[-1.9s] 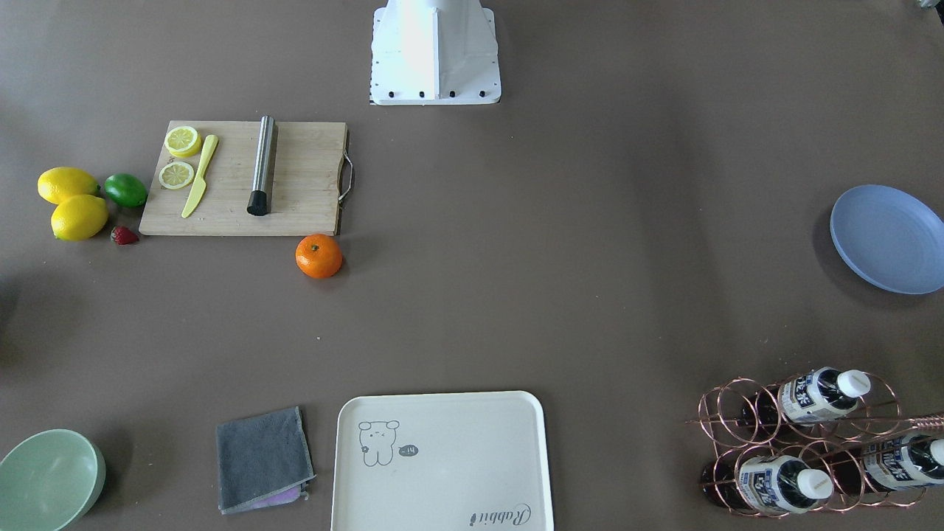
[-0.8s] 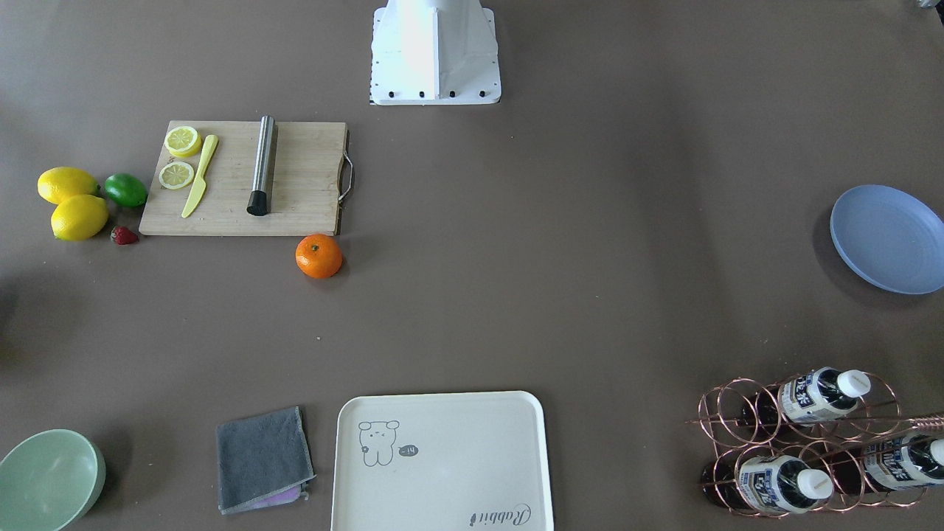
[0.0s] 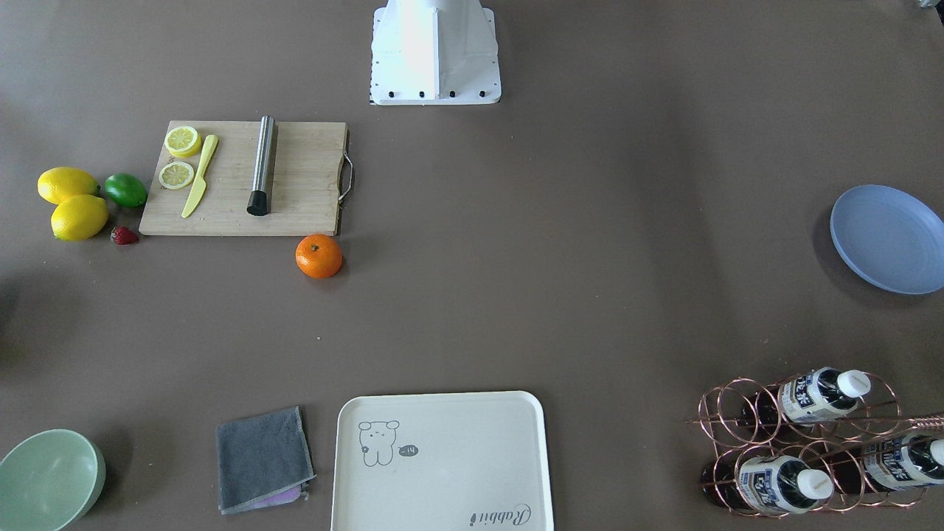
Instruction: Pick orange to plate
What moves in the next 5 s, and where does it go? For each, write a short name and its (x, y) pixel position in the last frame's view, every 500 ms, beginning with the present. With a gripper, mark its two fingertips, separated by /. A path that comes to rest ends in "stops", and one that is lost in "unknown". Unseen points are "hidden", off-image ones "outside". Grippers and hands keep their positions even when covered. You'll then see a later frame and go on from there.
blue plate: (891, 239) (891, 239) (891, 239) (891, 239) (891, 239) (891, 239) (891, 239) (873, 243) (829, 255) (785, 266) (635, 248)
robot's left gripper: outside outside outside outside outside/(930, 234) outside/(926, 236) outside/(927, 236) outside/(935, 239) (931, 251)/(928, 250) (854, 264)/(852, 264) (671, 241)/(669, 240)

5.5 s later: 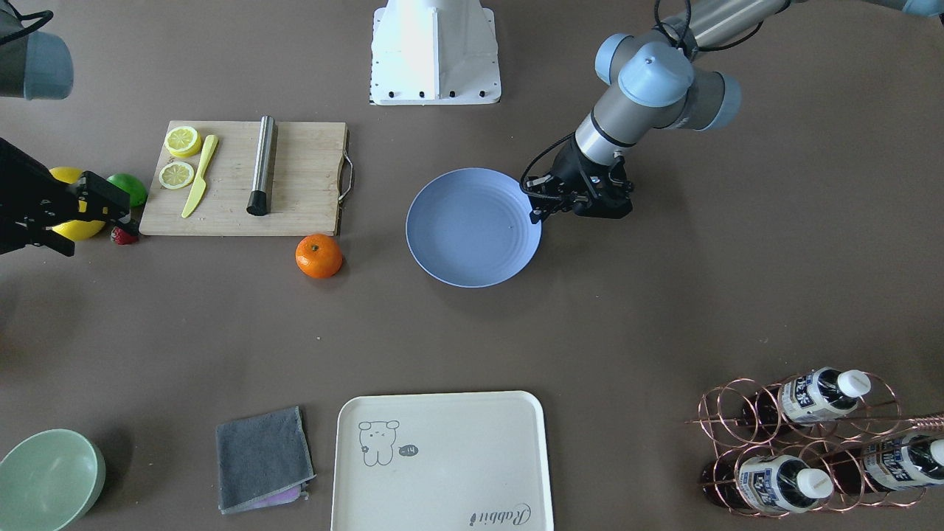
blue plate: (474, 227) (458, 222) (443, 218) stops
orange: (319, 257) (319, 257) (319, 257) (320, 257) (323, 257) (323, 257) (322, 257) (322, 257) (334, 254) (368, 240) (409, 220)
robot's left gripper: (537, 222)/(535, 221) (511, 215)/(509, 214) (502, 209)/(499, 209) (510, 207)/(476, 204) (514, 207)/(470, 203) (512, 208)/(468, 204) (513, 210)/(469, 206) (512, 210)/(469, 207) (515, 210)/(471, 207) (583, 234)/(538, 229) (642, 245)/(596, 239)
robot's right gripper: (136, 231)/(75, 250) (268, 228)/(212, 243) (313, 232)/(259, 245) (328, 244)/(276, 256) (334, 250)/(283, 261) (343, 247)/(292, 258) (345, 245)/(295, 256) (341, 246)/(294, 256) (346, 246)/(307, 255) (416, 221)/(376, 228) (455, 201)/(417, 207)

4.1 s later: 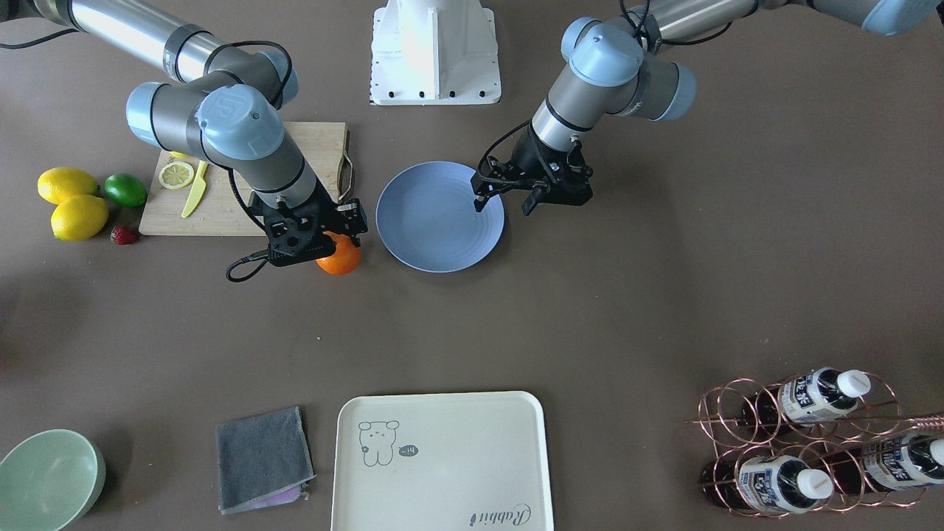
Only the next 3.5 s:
orange: (338, 254) (379, 235) (420, 216) (440, 207) stops
robot's left gripper: (524, 214)/(480, 210) (609, 240)/(563, 235) (644, 244)/(598, 239) (647, 241)/(600, 235) (696, 241)/(644, 236) (868, 222)/(806, 212) outside/(936, 167) outside
robot's right gripper: (357, 244)/(318, 252) (433, 211)/(393, 218) (457, 201)/(419, 207) (461, 199)/(416, 206) (383, 214)/(330, 223) (121, 252)/(55, 269) outside outside

